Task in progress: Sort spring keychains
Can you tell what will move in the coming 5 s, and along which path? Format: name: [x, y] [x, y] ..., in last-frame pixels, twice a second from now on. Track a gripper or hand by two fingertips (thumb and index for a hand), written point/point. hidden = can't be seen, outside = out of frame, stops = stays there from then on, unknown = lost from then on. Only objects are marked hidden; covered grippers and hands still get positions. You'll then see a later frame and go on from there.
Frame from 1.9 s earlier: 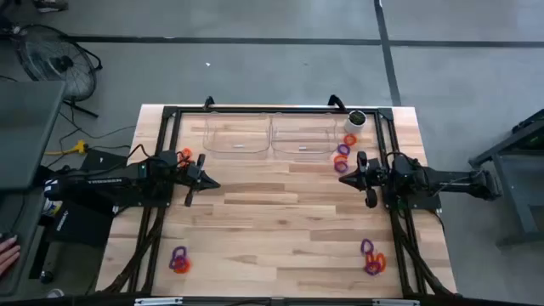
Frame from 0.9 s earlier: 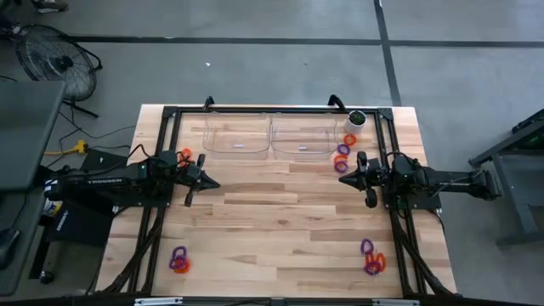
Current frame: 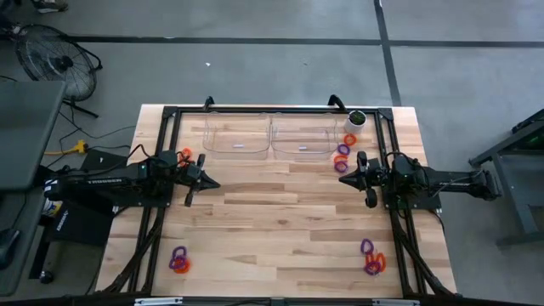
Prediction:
robot's right gripper: [340, 180]/[340, 180] [340, 180]/[340, 180] [340, 180]/[340, 180] [339, 178]/[339, 178] [341, 181]/[341, 181] [341, 167]/[341, 167] [338, 160]/[338, 160] [346, 173]/[347, 173] [345, 163]/[355, 159] [340, 166]/[350, 161] [340, 168]/[348, 165]

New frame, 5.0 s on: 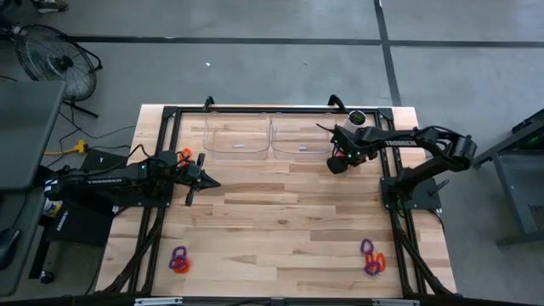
robot's right gripper: [340, 168]/[348, 165] [345, 169]/[346, 169] [351, 170]/[351, 170] [343, 155]/[343, 155] [327, 134]/[327, 133] [320, 137]/[323, 133] [343, 136]/[351, 130] [340, 169]/[345, 162] [332, 169]/[336, 162] stops

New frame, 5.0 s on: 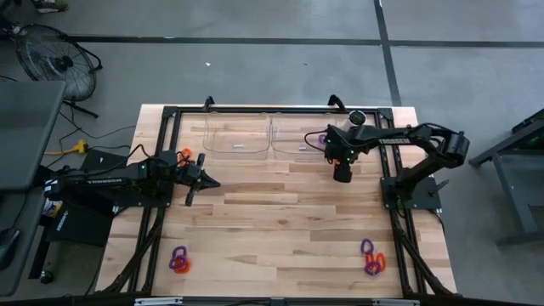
orange spring keychain: [340, 161] [340, 161] [340, 161] [340, 161] [340, 161] [340, 162] [341, 164] [343, 171] [343, 175] [343, 180] [340, 185]
robot's right gripper: [337, 170]/[338, 161] [335, 170]/[338, 162] [338, 165]/[342, 158] [346, 162]/[356, 162] [345, 156]/[355, 158] [339, 162]/[348, 161] [339, 162]/[348, 162] [338, 179]/[348, 178] [341, 182]/[347, 181] [344, 182]/[347, 181] [339, 179]/[340, 179]

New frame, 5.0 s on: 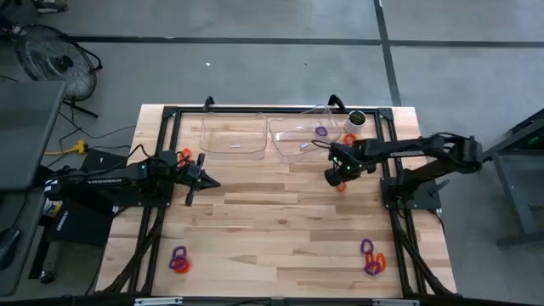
orange spring keychain: [340, 185] hidden [276, 116] [266, 125] [257, 133] [258, 148] stops
hand on the right: outside outside [269, 293]/[298, 294] [251, 290]/[279, 293] [243, 288]/[270, 291] [257, 292]/[282, 295] [295, 303]/[311, 304] outside outside outside outside
robot's right gripper: [339, 179]/[340, 179] [326, 139]/[326, 139] [281, 110]/[281, 110] [262, 121]/[262, 121] [254, 125]/[255, 122] [264, 121]/[267, 110] [311, 131]/[318, 122] [339, 159]/[347, 152] [339, 159]/[346, 152] [334, 157]/[342, 150] [335, 161]/[343, 155]

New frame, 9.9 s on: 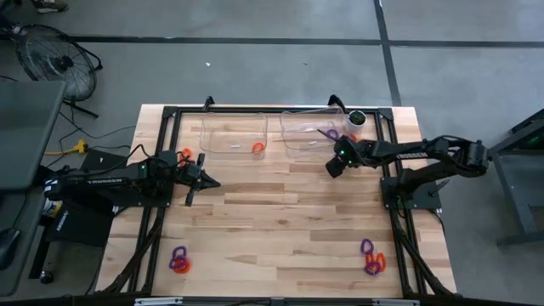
purple spring keychain: hidden hidden [341, 160] hidden hidden hidden hidden hidden hidden hidden [305, 138]
robot's right gripper: [331, 161]/[340, 156] [331, 168]/[340, 163] [332, 179]/[340, 175] [334, 179]/[342, 174] [335, 182]/[344, 176] [340, 183]/[346, 178] [343, 181]/[344, 180] [347, 182]/[347, 182] [349, 163]/[349, 163] [328, 133]/[328, 133] [314, 142]/[314, 142]

